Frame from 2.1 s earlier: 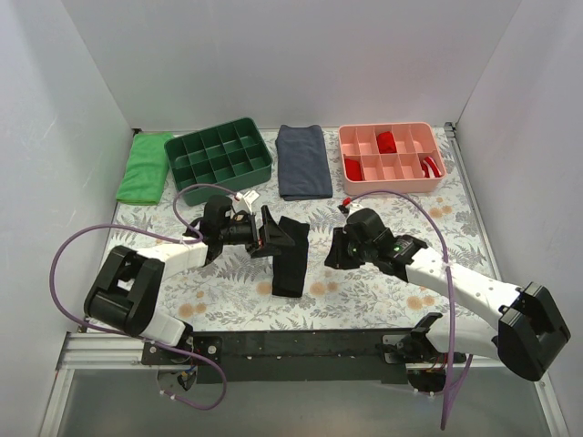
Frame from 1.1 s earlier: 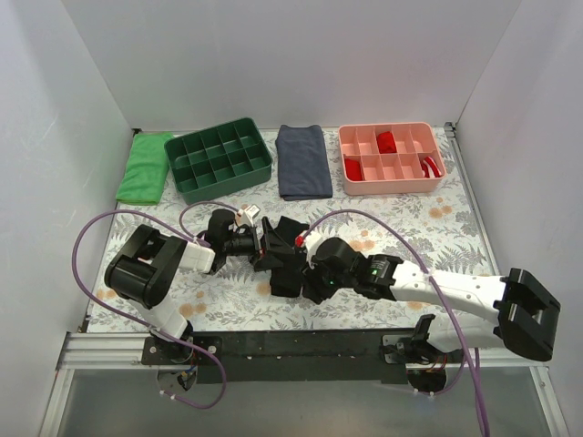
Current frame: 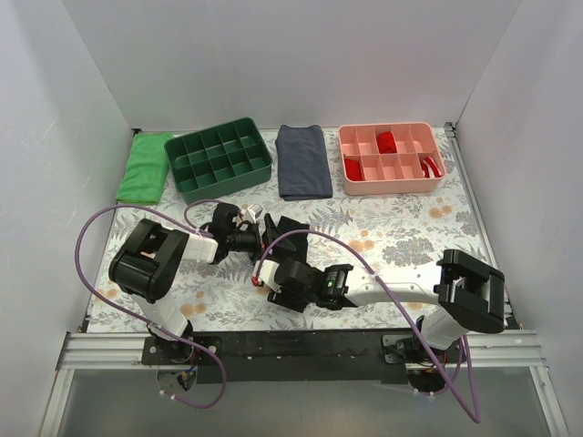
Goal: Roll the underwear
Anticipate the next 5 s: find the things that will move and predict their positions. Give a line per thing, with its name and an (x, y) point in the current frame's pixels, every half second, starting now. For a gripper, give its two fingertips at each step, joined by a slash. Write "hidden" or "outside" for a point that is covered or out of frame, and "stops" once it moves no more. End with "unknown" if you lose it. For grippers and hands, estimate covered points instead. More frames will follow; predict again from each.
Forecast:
black underwear: (290, 258) (290, 258) (290, 258) (290, 258) (290, 258) (290, 258) (288, 261) (286, 264) (284, 268) (281, 273) (280, 273)
robot's left gripper: (282, 265)/(295, 249) (283, 265)/(296, 249) (283, 265)/(296, 249) (284, 266)/(297, 249) (284, 266)/(297, 250) (283, 266)/(296, 249) (276, 264)/(290, 246) (255, 242)/(272, 225) (230, 235)/(251, 218) (233, 247)/(253, 233) (245, 265)/(262, 254)
robot's right gripper: (287, 299)/(292, 283) (285, 299)/(289, 283) (280, 294)/(285, 279) (289, 301)/(294, 282) (285, 296)/(290, 279) (286, 288)/(286, 286) (280, 293)/(281, 290) (274, 298)/(275, 296) (272, 294)/(273, 292) stops

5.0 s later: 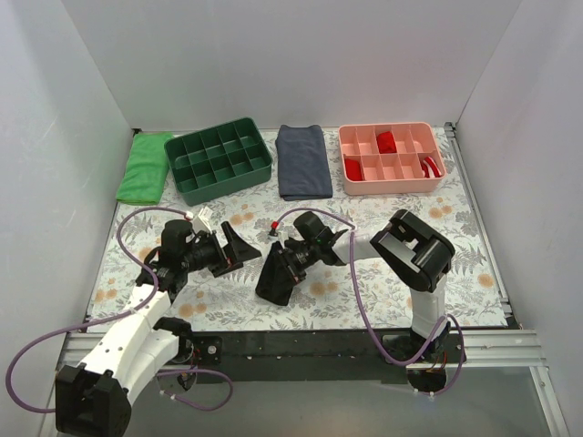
robot's left gripper: (243, 263)/(260, 252) (256, 274)/(274, 266) (259, 283)/(276, 273) (265, 280)/(280, 270) (268, 285)/(282, 274) (269, 279)/(282, 269) (270, 277)/(283, 267) (269, 275)/(282, 266) (268, 275)/(281, 265) (269, 273)/(283, 261) (269, 272)/(284, 258)
robot's right gripper: (271, 295)/(272, 295) (270, 291)/(271, 291) (271, 290)/(272, 289) (272, 289)/(273, 289) (272, 288)/(273, 288) (273, 288)/(274, 288) (272, 287)/(275, 287) (277, 275)/(287, 270) (299, 266)/(311, 257) (286, 302)/(295, 284) (279, 302)/(284, 282)

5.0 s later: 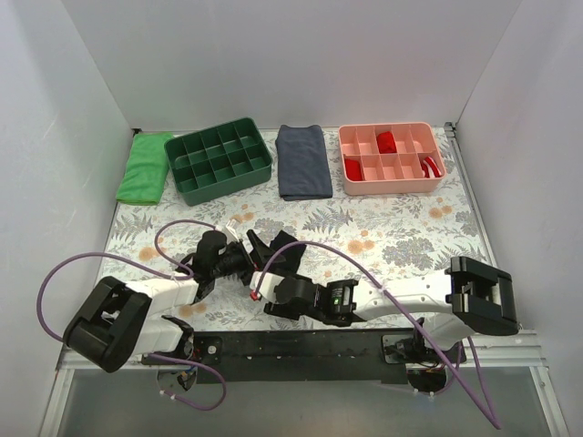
black underwear: (281, 262) (281, 262) (281, 262) (281, 260) (279, 260) (276, 270) (274, 279) (271, 284) (269, 288) stops
robot's left gripper: (269, 273)/(284, 259) (270, 272)/(285, 257) (270, 272)/(285, 257) (271, 272)/(286, 257) (271, 273)/(287, 258) (259, 273)/(276, 256) (234, 266)/(253, 246) (229, 263)/(248, 244) (233, 262)/(252, 246) (240, 262)/(257, 249) (247, 269)/(262, 257)
robot's right gripper: (281, 302)/(287, 282) (275, 302)/(279, 282) (275, 298)/(278, 278) (279, 286)/(280, 279) (278, 289)/(279, 284) (271, 297)/(272, 291) (270, 304)/(271, 299) (267, 306)/(268, 302) (266, 307)/(268, 305) (264, 306)/(266, 305) (265, 300)/(267, 300)

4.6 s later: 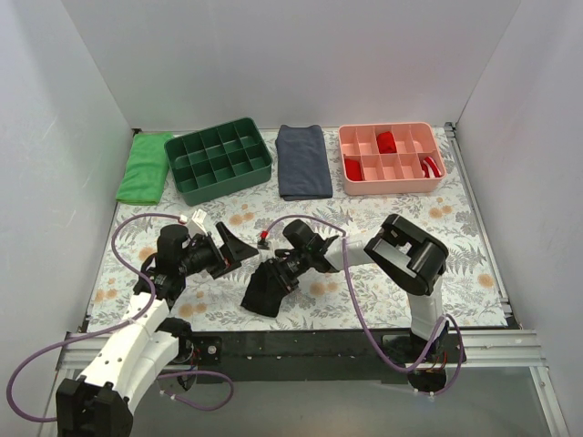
black underwear: (267, 288) (267, 287) (270, 279) (277, 266) (279, 264) (279, 264) (279, 264) (279, 264) (278, 262) stops
robot's left gripper: (241, 263)/(257, 250) (248, 270)/(262, 258) (253, 280)/(264, 269) (255, 271)/(270, 259) (268, 259)/(284, 249) (270, 258)/(286, 249) (269, 259)/(286, 249) (270, 258)/(287, 249) (270, 257)/(287, 248) stops
robot's right gripper: (265, 304)/(266, 303) (264, 299)/(266, 299) (263, 293)/(266, 293) (274, 275)/(277, 275) (277, 273)/(279, 273) (277, 273)/(279, 273) (277, 273)/(279, 273) (276, 272)/(281, 273) (286, 267)/(294, 266) (288, 268)/(297, 261) (280, 285)/(286, 272)

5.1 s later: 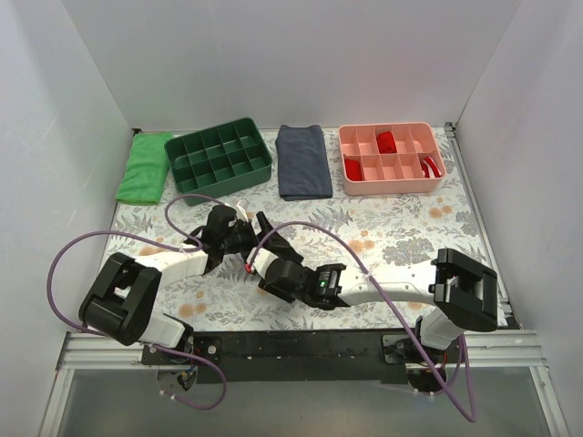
black underwear: (280, 259) (280, 258) (280, 258) (280, 258) (277, 263) (275, 269) (275, 271) (275, 272) (277, 273) stops
robot's left gripper: (271, 256)/(288, 244) (272, 256)/(289, 243) (272, 256)/(290, 244) (272, 256)/(290, 244) (273, 255)/(292, 242) (270, 257)/(290, 242) (255, 246)/(276, 230) (238, 242)/(259, 224) (240, 243)/(261, 228) (245, 249)/(265, 235) (252, 252)/(270, 242)
robot's right gripper: (280, 285)/(286, 272) (275, 283)/(281, 269) (276, 284)/(281, 271) (277, 278)/(279, 275) (275, 278)/(277, 276) (276, 284)/(277, 282) (276, 285)/(277, 284) (277, 285)/(278, 284) (278, 285)/(279, 284) (281, 284)/(282, 283) (284, 282)/(284, 282)

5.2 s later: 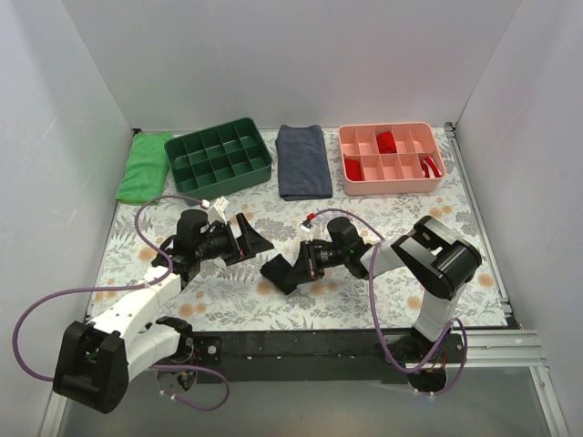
robot's left gripper: (255, 253)/(273, 244) (272, 261)/(286, 258) (278, 266)/(293, 263) (282, 265)/(297, 262) (283, 262)/(297, 259) (280, 267)/(294, 265) (284, 266)/(298, 263) (285, 265)/(299, 262) (286, 265)/(300, 261) (289, 263)/(302, 258) (290, 263)/(304, 258)
robot's right gripper: (285, 281)/(286, 281) (287, 280)/(288, 280) (289, 279)/(289, 279) (288, 278)/(289, 278) (288, 277)/(289, 277) (290, 275)/(291, 276) (292, 275)/(292, 275) (292, 273)/(294, 274) (298, 263)/(304, 264) (310, 258)/(318, 256) (295, 272)/(303, 264)

